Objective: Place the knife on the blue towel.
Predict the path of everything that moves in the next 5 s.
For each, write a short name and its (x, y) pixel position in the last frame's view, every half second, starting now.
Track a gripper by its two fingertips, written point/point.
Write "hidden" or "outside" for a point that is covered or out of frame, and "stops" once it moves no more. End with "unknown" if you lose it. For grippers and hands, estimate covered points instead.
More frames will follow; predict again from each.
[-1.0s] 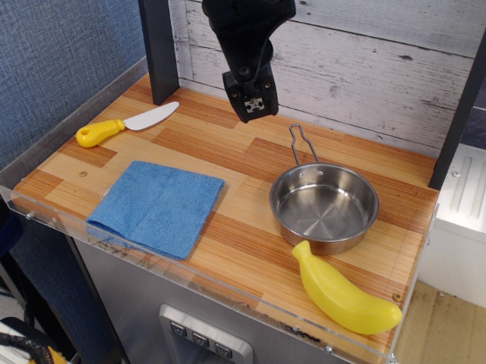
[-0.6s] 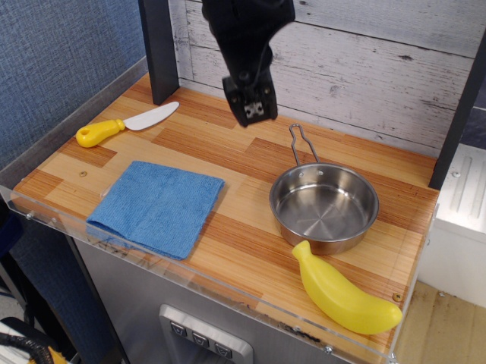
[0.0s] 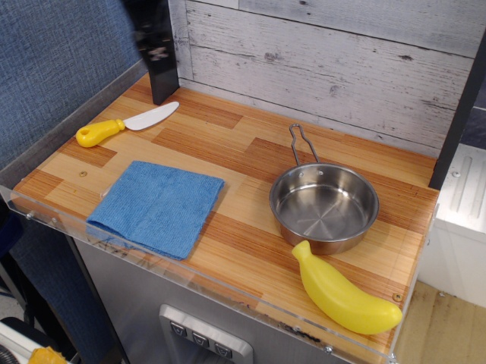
toy knife with yellow handle: (126, 124) (126, 124) (126, 124) (126, 124) (126, 124) (126, 124) (125, 123) (121, 114) (118, 99) (128, 72) (155, 73)
black robot gripper: (160, 71)/(150, 58) (117, 92)/(101, 72) (105, 111)/(82, 84) (99, 124)/(71, 100) (100, 142)/(72, 118) (111, 146)/(85, 126) (108, 140)/(90, 126) (104, 131)/(88, 118) (100, 117)/(84, 104) (107, 93)/(91, 79) (127, 98)/(112, 82)

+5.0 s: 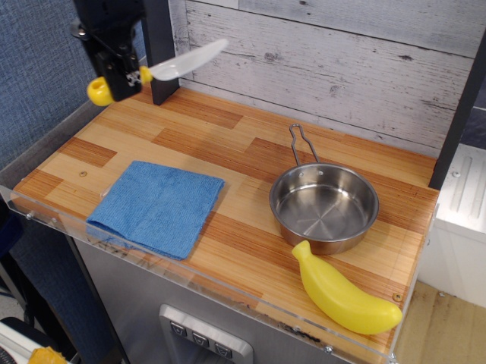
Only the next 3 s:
toy knife with yellow handle: (155, 73) (170, 137) (173, 179) (173, 195) (173, 210) (174, 217) (176, 219)
black robot gripper: (127, 98)/(112, 82) (136, 161)/(123, 141) (138, 202)/(126, 179) (141, 217)/(127, 188) (144, 232)/(128, 196) (145, 218)/(128, 179) (145, 185)/(127, 146)

